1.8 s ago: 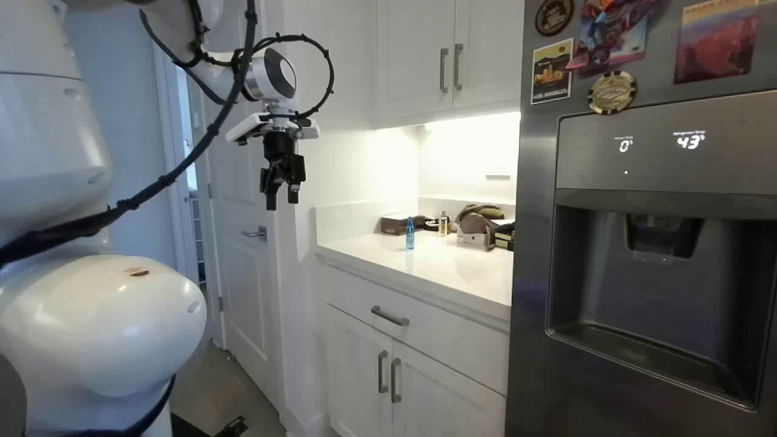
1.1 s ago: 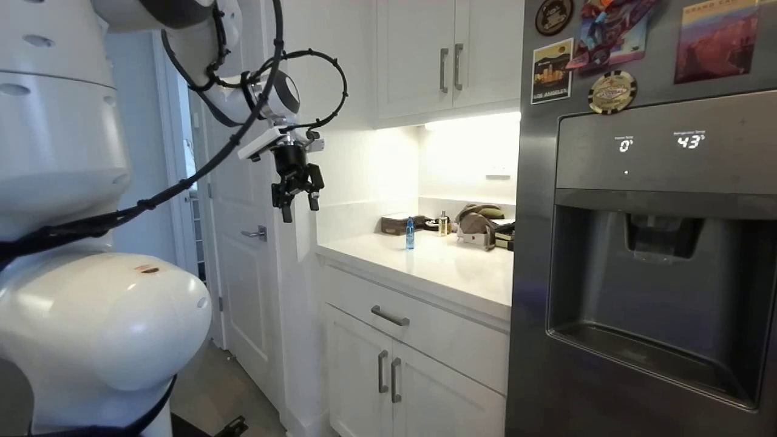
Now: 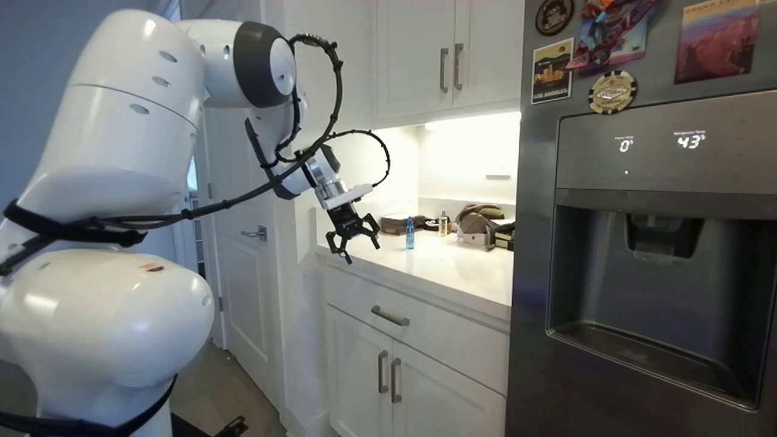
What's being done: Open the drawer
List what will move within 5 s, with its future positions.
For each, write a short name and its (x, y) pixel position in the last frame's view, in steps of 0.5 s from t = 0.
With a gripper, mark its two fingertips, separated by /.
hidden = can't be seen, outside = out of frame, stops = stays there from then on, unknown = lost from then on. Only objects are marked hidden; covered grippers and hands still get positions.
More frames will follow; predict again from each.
gripper: (377, 249)/(351, 263) (377, 267)/(358, 279) (375, 271)/(358, 282) (368, 286)/(351, 301) (372, 290)/(356, 312) (362, 299)/(346, 323) (361, 311)/(345, 336) (369, 314)/(354, 339) (373, 310)/(359, 334) (379, 306)/(367, 330) (387, 309)/(376, 333)

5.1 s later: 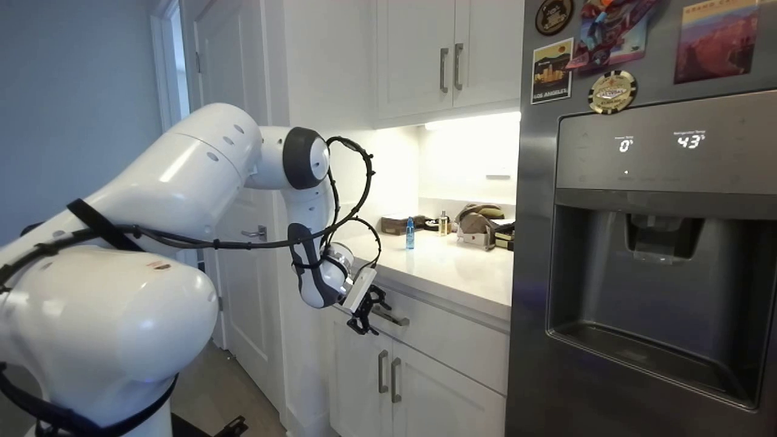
white drawer with metal handle: (410, 325) (410, 325) (410, 325) (410, 325) (409, 328) (403, 335) (399, 339) (398, 341) (396, 344) (392, 347) (388, 351)
gripper: (388, 310)/(377, 333) (389, 317)/(383, 328) (389, 319)/(387, 323) (388, 320)/(386, 323) (383, 322)/(381, 325) (365, 330)/(363, 333) (352, 337)/(349, 340) (346, 340)/(344, 343) (342, 342)/(339, 346) (332, 347)/(330, 351) (322, 352)/(319, 356)

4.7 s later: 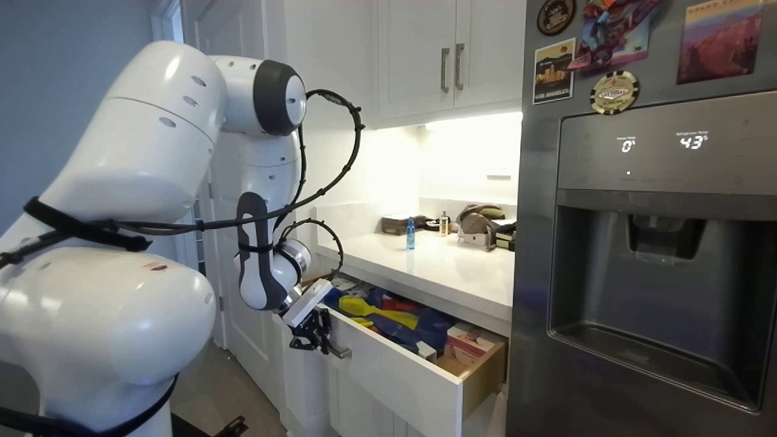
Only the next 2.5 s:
white drawer with metal handle: (391, 348) (387, 352) (383, 356) stops
gripper: (329, 349)/(326, 352) (319, 354)/(316, 358) (308, 359)/(305, 363) (304, 362)/(300, 366) (298, 364)/(280, 383) (294, 366)/(271, 387)

